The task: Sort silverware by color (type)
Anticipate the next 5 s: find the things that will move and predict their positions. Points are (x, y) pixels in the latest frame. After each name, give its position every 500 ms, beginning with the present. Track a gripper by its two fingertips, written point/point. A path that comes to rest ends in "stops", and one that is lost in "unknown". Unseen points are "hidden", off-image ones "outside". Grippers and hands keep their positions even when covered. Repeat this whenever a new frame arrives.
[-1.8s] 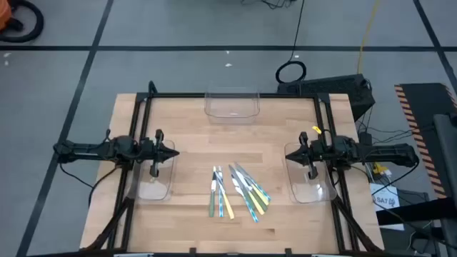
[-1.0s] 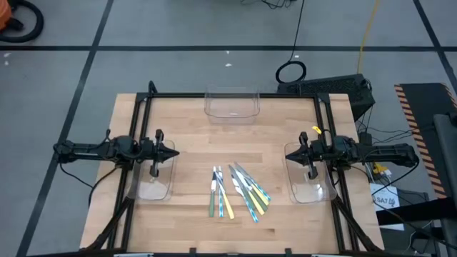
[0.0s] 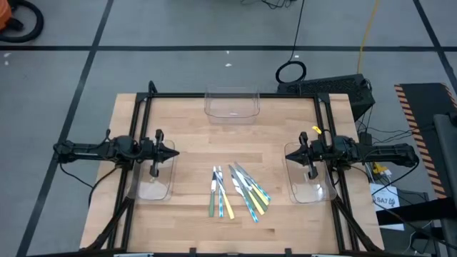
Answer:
robot's left gripper: (179, 154)/(179, 154) (179, 154)/(179, 154) (179, 154)/(179, 154) (179, 154)/(179, 154) (179, 153)/(179, 153) (179, 153)/(179, 153) (179, 151)/(179, 151) (171, 142)/(171, 142) (190, 153)/(190, 153) (208, 165)/(208, 165) (213, 166)/(213, 166)
robot's right gripper: (286, 158)/(285, 158) (285, 158)/(285, 158) (285, 158)/(285, 158) (287, 154)/(286, 153) (283, 147)/(283, 147) (265, 160)/(265, 160) (260, 165)/(260, 165) (267, 168)/(267, 168) (257, 170)/(257, 170) (250, 174)/(251, 172) (251, 179)/(254, 171)

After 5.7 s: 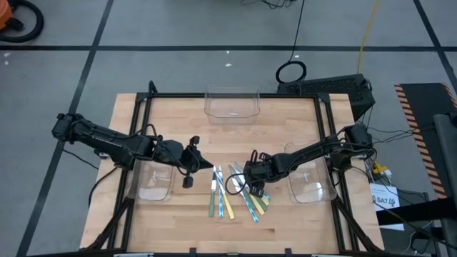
blue patterned-handle knife: (253, 181) (255, 179) (257, 177) (258, 177) (257, 178) (256, 178) (256, 178) (255, 174) (254, 170) (252, 165) (248, 173)
robot's right gripper: (251, 181)/(253, 174) (251, 183)/(253, 176) (253, 179)/(255, 174) (259, 178)/(261, 173) (256, 179)/(258, 174) (256, 181)/(257, 176) (257, 179)/(258, 177) (254, 171)/(254, 170) (253, 165)/(253, 164) (252, 165)/(252, 164) (238, 167)/(238, 166)

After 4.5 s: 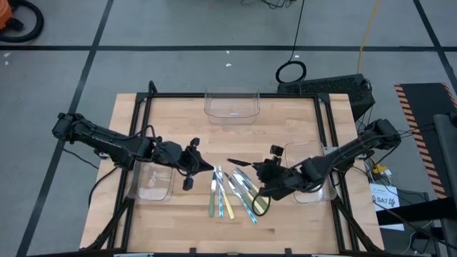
blue patterned-handle knife: (252, 165) (248, 173) (248, 179) (246, 183) (247, 185) (248, 187) (250, 188) (251, 189) (251, 189) (246, 186) (224, 172)
robot's left gripper: (214, 169)/(214, 169) (216, 168)/(216, 168) (225, 173)/(224, 179) (232, 173)/(229, 188) (245, 172)/(242, 189) (258, 178)/(255, 195) (258, 184)/(257, 193) (258, 185)/(256, 194) (259, 188)/(257, 195) (255, 188)/(254, 191) (231, 181)/(231, 184)
robot's right gripper: (252, 165)/(252, 164) (238, 167)/(238, 166) (236, 177)/(236, 176) (238, 181)/(238, 180) (238, 182)/(238, 181) (240, 187)/(240, 185) (245, 189)/(246, 188) (253, 192)/(253, 190) (254, 192)/(255, 190) (255, 185)/(257, 179) (267, 171)/(274, 161)

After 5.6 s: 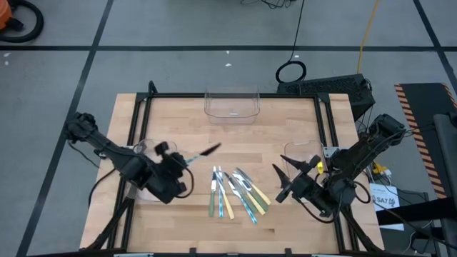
blue patterned-handle knife: (198, 156) (184, 157) (169, 158) (161, 161) (159, 164) (163, 167) (163, 169) (159, 171) (158, 173) stops
robot's left gripper: (185, 161)/(187, 164) (164, 160)/(166, 161) (154, 172)/(156, 174) (148, 179)/(150, 180) (144, 186)/(147, 187) (146, 183)/(150, 185) (143, 184)/(145, 186) (141, 187)/(144, 190) (145, 184)/(148, 186) (153, 181)/(156, 185) (187, 171)/(189, 176)
robot's right gripper: (274, 164)/(281, 156) (273, 165)/(280, 157) (273, 165)/(280, 157) (273, 165)/(280, 157) (272, 166)/(279, 157) (271, 167)/(278, 158) (271, 167)/(278, 158) (271, 167)/(278, 158) (271, 167)/(278, 158) (267, 169)/(273, 160) (251, 185)/(253, 175)

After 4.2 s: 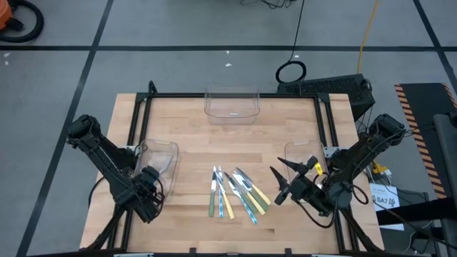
blue patterned-handle knife: (243, 201) (243, 201) (243, 201) (243, 201) (243, 201) (243, 201) (243, 201) (243, 201) (245, 203) (239, 198) (231, 192)
robot's left gripper: (146, 183)/(149, 186) (167, 174)/(169, 178) (195, 173)/(196, 178) (201, 179)/(202, 184) (208, 194)/(208, 200) (205, 202)/(205, 208) stops
robot's right gripper: (271, 166)/(278, 158) (259, 178)/(263, 168) (248, 190)/(250, 180) (239, 211)/(241, 201) (242, 222)/(245, 214) (245, 221)/(250, 215) (249, 218)/(255, 212) (250, 220)/(254, 216) (252, 217)/(254, 215) (252, 213)/(253, 212) (251, 210)/(253, 208)

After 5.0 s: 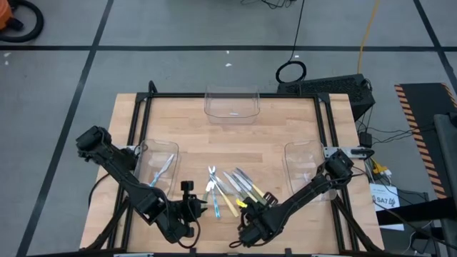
blue patterned-handle knife: (231, 192) (231, 188) (232, 185) (239, 175) (242, 170) (241, 173) (240, 179) (240, 184) stops
robot's left gripper: (207, 203)/(207, 208) (207, 203)/(207, 208) (211, 204)/(211, 209) (223, 199)/(223, 205) (242, 201)/(242, 207) (237, 186)/(238, 191) (232, 181)/(232, 186) (233, 175)/(233, 190) (234, 176)/(235, 190) (243, 180)/(244, 194) (242, 179)/(243, 194)
robot's right gripper: (251, 210)/(253, 208) (247, 203)/(248, 202) (253, 195)/(254, 193) (263, 184)/(264, 182) (252, 175)/(252, 173) (245, 178)/(245, 176) (238, 184)/(238, 181) stops

